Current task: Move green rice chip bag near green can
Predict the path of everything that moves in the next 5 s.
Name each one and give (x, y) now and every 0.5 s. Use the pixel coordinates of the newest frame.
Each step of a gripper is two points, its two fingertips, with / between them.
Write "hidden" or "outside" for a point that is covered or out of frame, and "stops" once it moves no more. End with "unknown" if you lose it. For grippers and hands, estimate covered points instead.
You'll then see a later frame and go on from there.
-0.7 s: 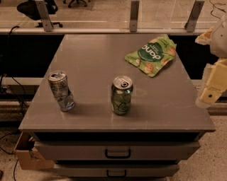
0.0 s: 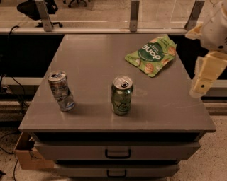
robot gripper with yellow fingers: (186, 36)/(194, 95) (171, 35)/(181, 88) (157, 35)/(168, 80) (146, 34)/(159, 75) (142, 35)/(157, 73) (139, 36)/(157, 72) (139, 39)/(159, 72) (139, 43)/(157, 71) (139, 48)/(154, 70) (141, 50)/(151, 66) (143, 52)/(149, 60)

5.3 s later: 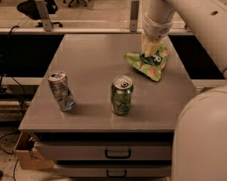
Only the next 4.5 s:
green rice chip bag: (149, 59) (146, 61) (144, 70) (142, 77) (142, 79) (141, 81) (139, 78) stops
robot gripper with yellow fingers: (144, 53)/(147, 57) (141, 54)/(144, 58) (138, 63)/(142, 66) (136, 70)/(140, 73) (135, 71)/(139, 75) (135, 73)/(139, 77) (133, 71)/(137, 75) (130, 67)/(140, 79) (124, 54)/(151, 86) (141, 39)/(169, 83)

